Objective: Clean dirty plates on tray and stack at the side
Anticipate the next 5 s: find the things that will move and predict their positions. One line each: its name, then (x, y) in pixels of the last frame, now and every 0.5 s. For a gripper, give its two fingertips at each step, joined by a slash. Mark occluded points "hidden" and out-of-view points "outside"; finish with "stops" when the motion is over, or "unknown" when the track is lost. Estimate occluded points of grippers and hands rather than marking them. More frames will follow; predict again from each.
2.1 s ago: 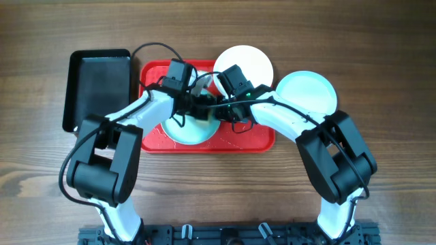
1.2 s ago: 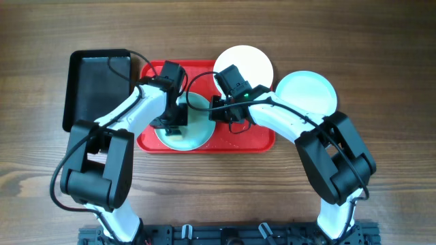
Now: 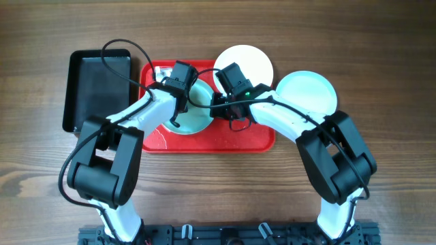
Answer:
light teal plate: (187, 106) (189, 114) (190, 112) (188, 109) (184, 113) (181, 113) (188, 103) (197, 92) (206, 78) (210, 73) (209, 71)
green and yellow sponge: (178, 103) (174, 126) (197, 114) (191, 100) (173, 105) (152, 91) (146, 86) stops
robot's left gripper: (164, 107)/(164, 107) (182, 124)/(183, 124) (211, 121)/(212, 121) (187, 93)/(187, 93) (163, 110)/(163, 110) (146, 78)/(146, 78) (140, 78)/(140, 78) stops
robot's right gripper: (215, 111)/(215, 112) (216, 113)/(217, 113) (218, 111)/(218, 111) (217, 111)/(217, 111) (213, 113)/(213, 113) (211, 111)/(212, 111) (211, 114)/(211, 114) (227, 86)/(227, 86) (233, 74)/(234, 74) (226, 66)/(227, 66) (226, 61)/(226, 61)

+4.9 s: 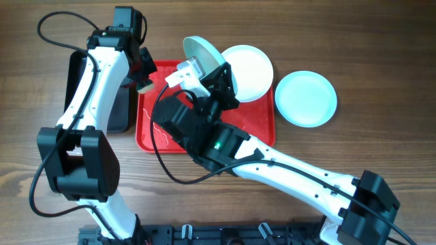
light teal plate: (210, 69) (208, 82) (206, 95) (295, 68) (307, 86) (307, 99) stops
robot's right gripper: (225, 61)/(226, 61) (219, 75)/(220, 75) (239, 82)/(239, 82) (328, 77)/(328, 77) (337, 96)/(340, 97) (323, 70)/(333, 75) (263, 67)/(273, 69) (264, 66)/(273, 68) (269, 52)/(279, 53) (271, 64)/(275, 64) (271, 71)/(272, 71)

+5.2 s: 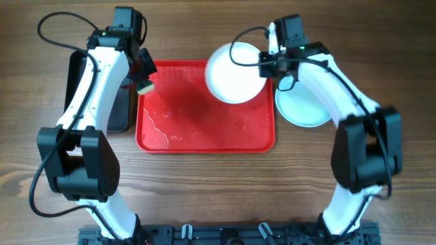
white plate: (236, 73) (204, 107) (202, 111) (198, 109) (197, 102) (198, 101) (199, 101) (197, 105) (192, 112) (190, 114) (188, 112)
green and yellow sponge: (145, 87) (145, 87) (146, 88) (152, 92) (173, 106) (186, 109) (201, 109) (196, 106) (177, 119) (193, 123) (191, 105)
robot's left gripper: (140, 78)/(140, 78) (140, 78)/(140, 78) (140, 80)/(140, 80) (149, 78)/(149, 78) (177, 102)/(177, 102) (184, 103)/(184, 103) (210, 112)/(210, 112) (190, 95)/(190, 95) (175, 112)/(175, 112) (201, 119)/(201, 119) (188, 98)/(188, 98)
robot's right gripper: (262, 66)/(262, 66) (229, 95)/(230, 95) (226, 106)/(234, 106) (225, 110)/(226, 110) (224, 106)/(224, 106) (225, 105)/(225, 105) (224, 105)/(225, 105) (223, 106)/(223, 106) (218, 112)/(218, 112) stops

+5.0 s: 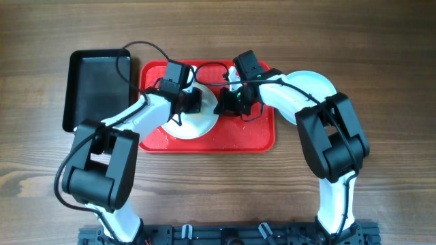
white plate: (189, 111) (185, 119) (185, 119) (184, 117) (182, 121) (183, 120) (184, 117) (181, 121) (185, 120) (186, 115) (186, 116)
green and yellow sponge: (192, 104) (181, 118) (195, 125) (190, 113) (171, 125) (171, 124) (175, 116) (168, 124) (191, 126) (191, 107) (196, 116)
robot's left gripper: (192, 99)/(192, 100) (173, 116)/(174, 116) (205, 120)/(205, 120) (188, 102)/(189, 102) (169, 121)/(169, 121) (197, 129)/(197, 129) (186, 105)/(186, 105) (167, 121)/(167, 121) (204, 121)/(204, 121) (191, 104)/(191, 104) (158, 125)/(158, 125)
robot's right gripper: (215, 114)/(215, 114) (212, 119)/(212, 119) (213, 118)/(213, 118) (213, 117)/(213, 117) (209, 120)/(209, 120) (212, 118)/(213, 118) (212, 118)/(213, 118) (209, 120)/(209, 120) (213, 118)/(213, 118) (213, 116)/(213, 116) (208, 119)/(209, 119)

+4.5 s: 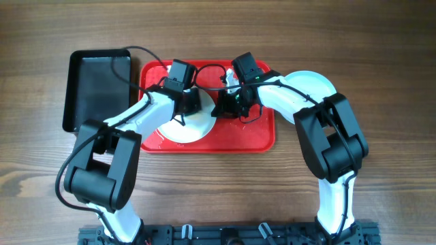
white plate: (186, 115) (187, 117) (187, 118) (187, 118) (186, 115) (185, 114) (200, 98) (222, 80) (231, 73) (236, 69) (221, 87)
green and yellow sponge: (191, 106) (196, 117) (201, 127) (198, 126) (181, 106) (163, 93) (158, 94) (162, 97) stops
robot's left gripper: (187, 104)/(187, 103) (158, 126)/(158, 126) (202, 133)/(202, 133) (211, 116)/(211, 116) (183, 92)/(183, 92) (165, 82)/(165, 82) (155, 84)/(155, 84) (162, 90)/(162, 90) stops
robot's right gripper: (213, 116)/(213, 116) (208, 119)/(209, 119) (212, 117)/(213, 118) (216, 111)/(217, 111) (214, 114)/(215, 114) (213, 117)/(213, 117) (229, 107)/(229, 107) (251, 76)/(251, 75) (253, 67)/(253, 67) (250, 63)/(251, 63) (239, 78)/(240, 78)

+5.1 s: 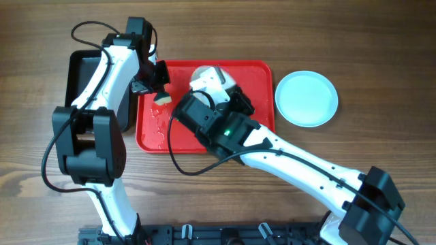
white plate: (217, 92) (234, 94) (282, 98) (309, 99) stops
green and yellow sponge: (162, 98) (162, 98) (162, 98) (160, 96) (136, 90) (102, 93) (99, 105) (97, 102) (95, 100) stops
robot's left gripper: (162, 90)/(163, 90) (162, 90)/(163, 90) (163, 90)/(163, 90) (163, 89)/(163, 89) (130, 79)/(130, 79) (96, 86)/(96, 86) (89, 99)/(105, 91) (79, 88)/(107, 72) (60, 49)/(95, 32) stops
robot's right gripper: (234, 87)/(234, 87) (267, 88)/(267, 88) (340, 99)/(341, 99) (327, 102)/(347, 113) (284, 83)/(313, 91) (257, 88)/(286, 91) (257, 89)/(287, 91) (259, 82)/(289, 84) (281, 49)/(321, 49) (305, 70)/(350, 71) (319, 65)/(368, 61)

